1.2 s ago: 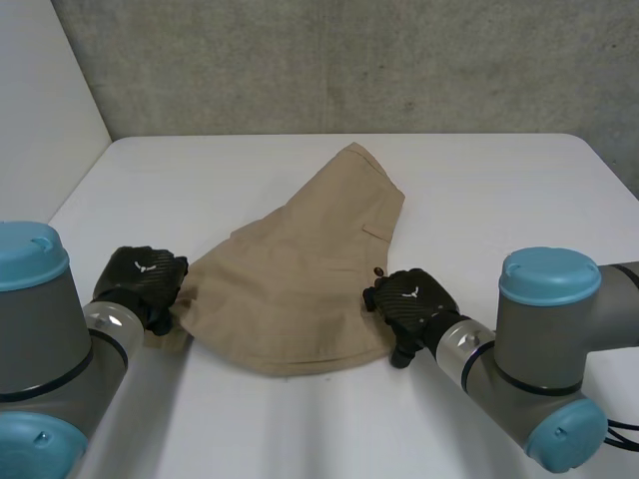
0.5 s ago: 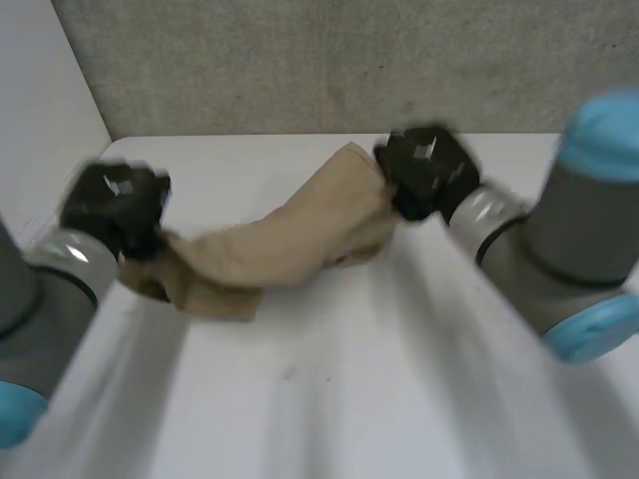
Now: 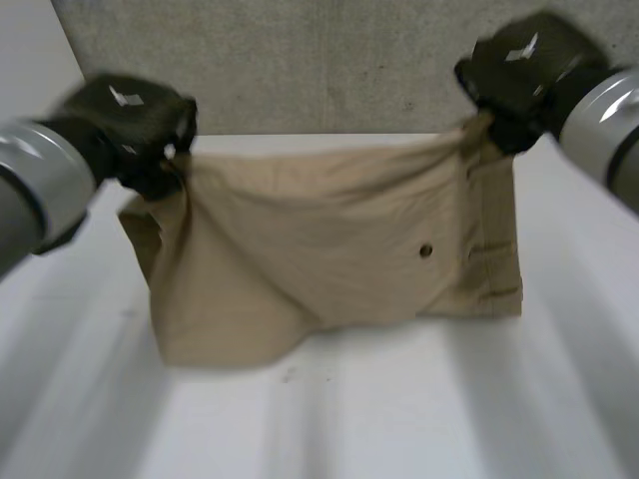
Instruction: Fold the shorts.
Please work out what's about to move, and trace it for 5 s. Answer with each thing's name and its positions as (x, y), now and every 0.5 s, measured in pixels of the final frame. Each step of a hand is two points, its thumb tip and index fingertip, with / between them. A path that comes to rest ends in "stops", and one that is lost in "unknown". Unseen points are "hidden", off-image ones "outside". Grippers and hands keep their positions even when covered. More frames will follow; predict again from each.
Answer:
khaki shorts: (329, 244) (344, 125) (340, 183) (337, 232) (339, 242) (339, 242) (339, 242) (341, 264) (343, 286) (344, 303) (340, 303)
left black-gloved robot hand: (172, 186)/(182, 160) outside outside (213, 297)/(228, 244) (217, 349)/(224, 309) (231, 336)/(236, 302) (227, 317)/(234, 291) (232, 294)/(242, 263) (238, 270)/(250, 235) (244, 253)/(256, 220) (228, 265)/(238, 242)
right black-gloved robot hand: (501, 143)/(476, 105) (484, 53)/(467, 35) (467, 190)/(447, 162) (459, 299)/(438, 264) (489, 291)/(478, 265) (486, 294)/(476, 269) (486, 294)/(475, 269) (494, 321)/(473, 293) (501, 349)/(472, 316) (507, 371)/(470, 335) (507, 371)/(469, 334)

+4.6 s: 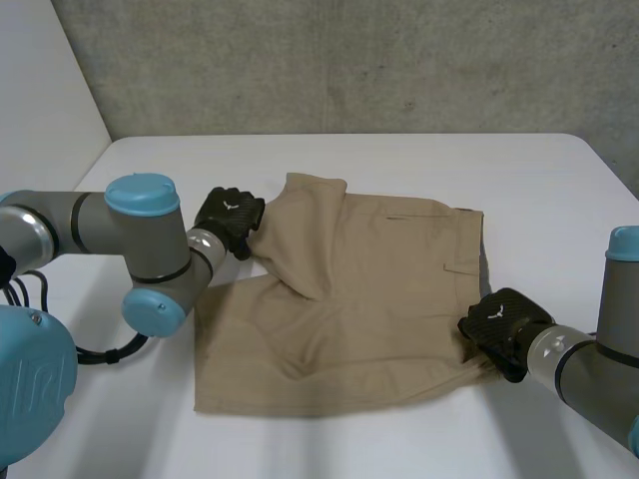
khaki shorts: (344, 303) (339, 302) (338, 304) (338, 304) (338, 304) (338, 304) (338, 303) (334, 335) (337, 317) (344, 283) (348, 270)
left black-gloved robot hand: (245, 254)/(256, 228) (224, 267)/(234, 245) (222, 261)/(238, 214) (218, 347)/(238, 295) (214, 433)/(238, 377) (221, 427)/(242, 381) (218, 421)/(238, 383) (194, 455)/(212, 431) (218, 344)/(234, 317) (242, 241)/(256, 190) (240, 219)/(252, 141)
right black-gloved robot hand: (507, 372)/(469, 335) (507, 371)/(469, 333) (505, 368)/(468, 331) (503, 363)/(466, 323) (500, 357)/(464, 314) (500, 358)/(464, 315) (501, 356)/(468, 315) (529, 405)/(480, 360) (521, 341)/(483, 303) (496, 264)/(475, 216) (481, 243)/(467, 169)

